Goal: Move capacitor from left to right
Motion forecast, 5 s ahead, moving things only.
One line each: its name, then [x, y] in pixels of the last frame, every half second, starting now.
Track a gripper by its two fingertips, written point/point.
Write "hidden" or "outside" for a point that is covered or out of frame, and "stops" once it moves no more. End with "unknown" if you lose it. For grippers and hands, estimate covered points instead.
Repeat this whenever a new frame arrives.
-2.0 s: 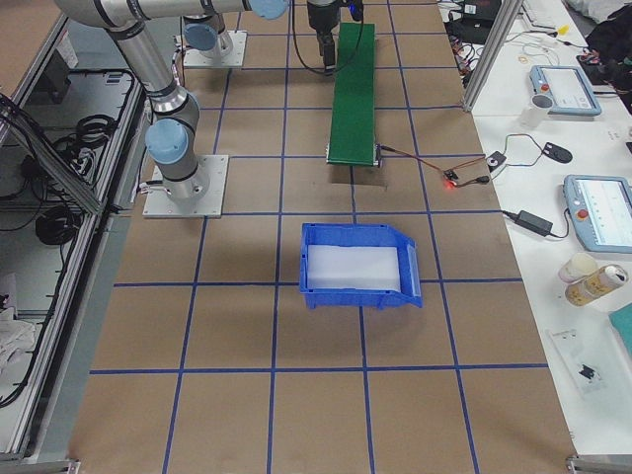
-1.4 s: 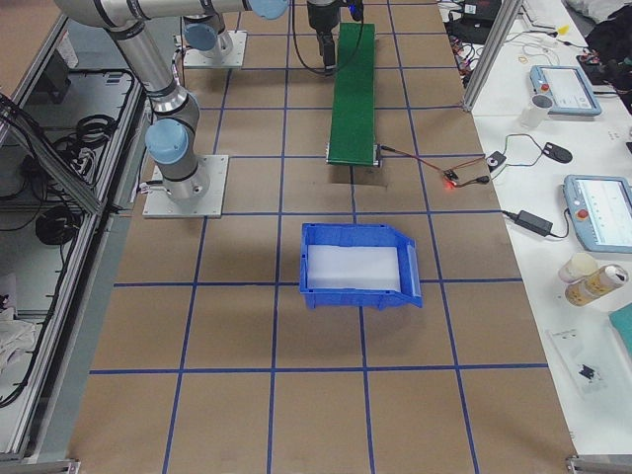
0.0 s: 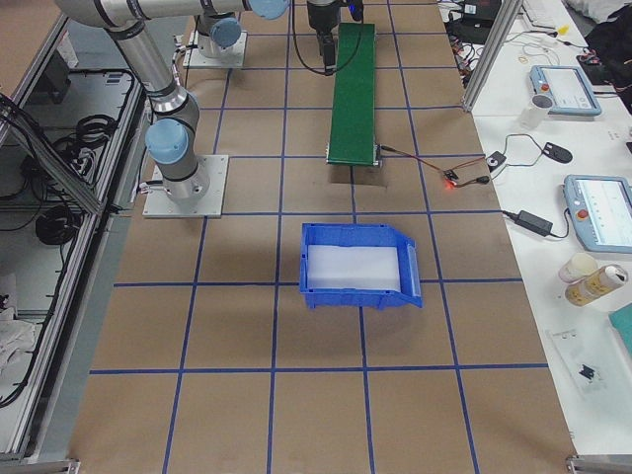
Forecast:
robot's left gripper: outside outside outside outside outside/[322, 2] outside/[321, 5] [322, 1]/[320, 8] [321, 3]/[320, 9] [320, 2]/[320, 5] outside [349, 2]/[349, 6]

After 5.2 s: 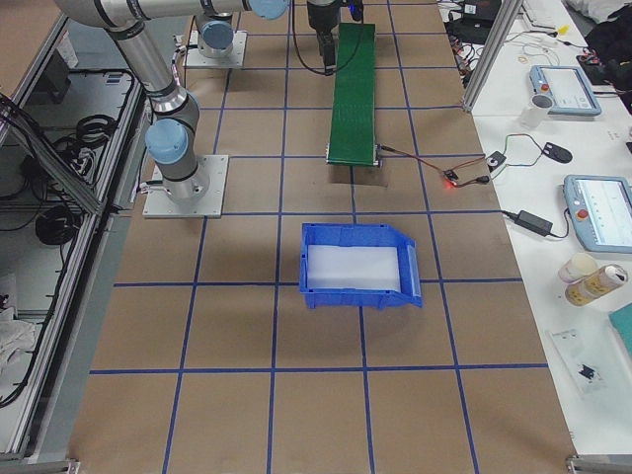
robot's left gripper: [354, 7]/[354, 11] [358, 23]/[358, 28] [359, 28]/[359, 32] [362, 31]/[362, 35] [366, 31]/[366, 36] [366, 28]/[368, 37] [359, 17]/[362, 29] outside/[346, 3] outside outside outside
robot's right gripper: [325, 57]/[329, 76] [320, 58]/[325, 77] [320, 59]/[325, 77] [324, 65]/[328, 83] [326, 71]/[331, 89] [333, 75]/[338, 94] [336, 77]/[341, 96] [344, 77]/[349, 96] [356, 82]/[362, 103] [370, 100]/[374, 121] [360, 121]/[363, 143]

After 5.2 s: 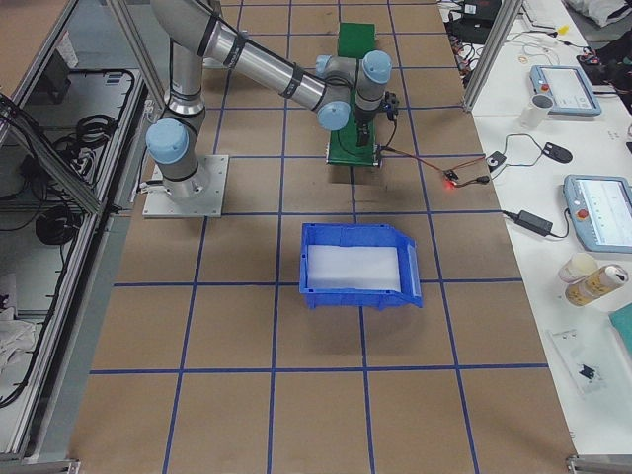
robot's right gripper: [357, 124]/[359, 146] [355, 125]/[355, 147] [357, 123]/[357, 145] [357, 123]/[357, 145] [357, 123]/[357, 145] [358, 119]/[358, 142] [360, 118]/[360, 140] [360, 115]/[361, 137] [359, 120]/[360, 142] [358, 128]/[360, 147] [358, 139]/[360, 146]

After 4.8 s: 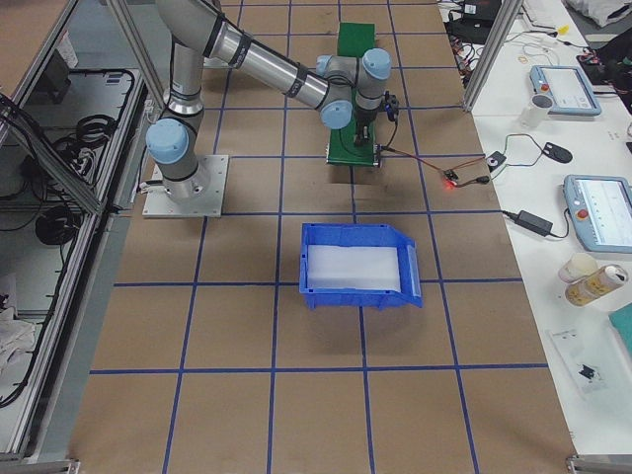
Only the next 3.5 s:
small dark cylindrical capacitor: [360, 142] [367, 142] [370, 177] [370, 217] [366, 238] [361, 260] [359, 270] [359, 270]
robot's right gripper: [358, 137]/[359, 147] [363, 139]/[364, 146] [367, 162]/[370, 170] [362, 228]/[369, 236] [353, 261]/[360, 270] [348, 239]/[366, 260] [347, 160]/[363, 183] [339, 93]/[347, 114]

